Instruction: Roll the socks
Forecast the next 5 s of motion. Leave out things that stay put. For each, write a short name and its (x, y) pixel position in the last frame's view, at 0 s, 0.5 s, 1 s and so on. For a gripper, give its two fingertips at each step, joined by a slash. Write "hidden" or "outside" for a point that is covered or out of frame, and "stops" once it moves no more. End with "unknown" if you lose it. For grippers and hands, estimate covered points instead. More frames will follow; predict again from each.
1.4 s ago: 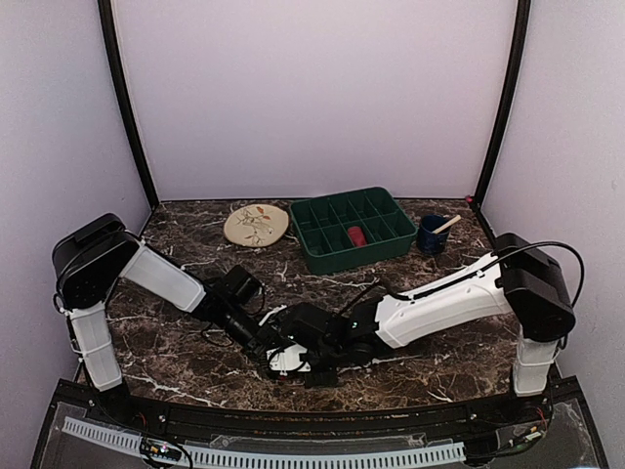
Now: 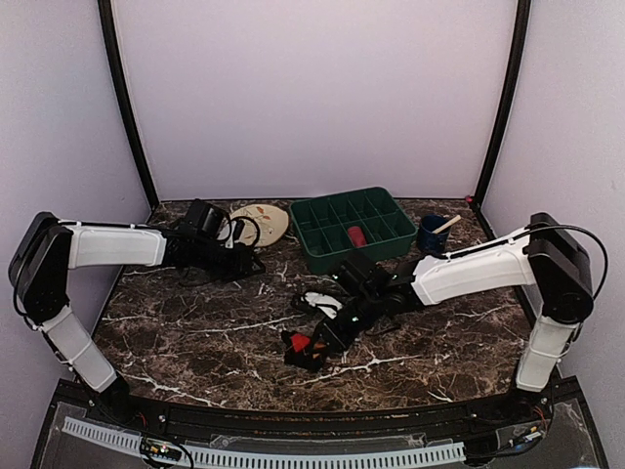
black, red and orange sock bundle: (306, 350) (318, 288) (330, 226) hidden hidden hidden hidden hidden hidden hidden hidden
red rolled sock: (356, 235) (356, 235) (356, 235) hidden hidden (356, 235) hidden hidden (366, 247) hidden (366, 247)
robot's left gripper: (250, 274)/(264, 269) (270, 248)/(283, 242) (278, 241)/(291, 234) (279, 238)/(293, 232) (281, 241)/(293, 234) (282, 241)/(295, 234) (286, 239)/(298, 233) (299, 239)/(311, 234) (297, 242)/(310, 237) (288, 262)/(301, 256) (289, 258)/(302, 252)
robot's right gripper: (310, 349)/(312, 347) (328, 259)/(332, 258) (329, 214)/(333, 212) (338, 211)/(342, 209) (337, 234)/(341, 232) (338, 241)/(342, 239) (346, 255)/(350, 253) (362, 240)/(365, 238) (362, 224)/(366, 221) (353, 252)/(355, 248) (351, 254)/(355, 251)

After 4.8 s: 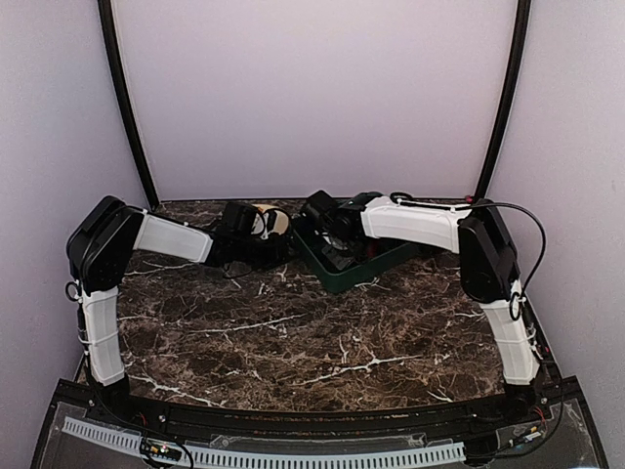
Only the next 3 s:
robot's left gripper: (289, 260)/(302, 254) (290, 258)/(302, 252) (290, 259)/(303, 252) (289, 257)/(302, 251) (271, 239)/(286, 235) (200, 230)/(226, 228) (179, 235)/(210, 233)
robot's right gripper: (348, 254)/(352, 251) (352, 261)/(355, 259) (347, 263)/(357, 258) (346, 246)/(361, 239) (369, 229)/(393, 219) (426, 227)/(467, 228) (437, 231)/(476, 239)

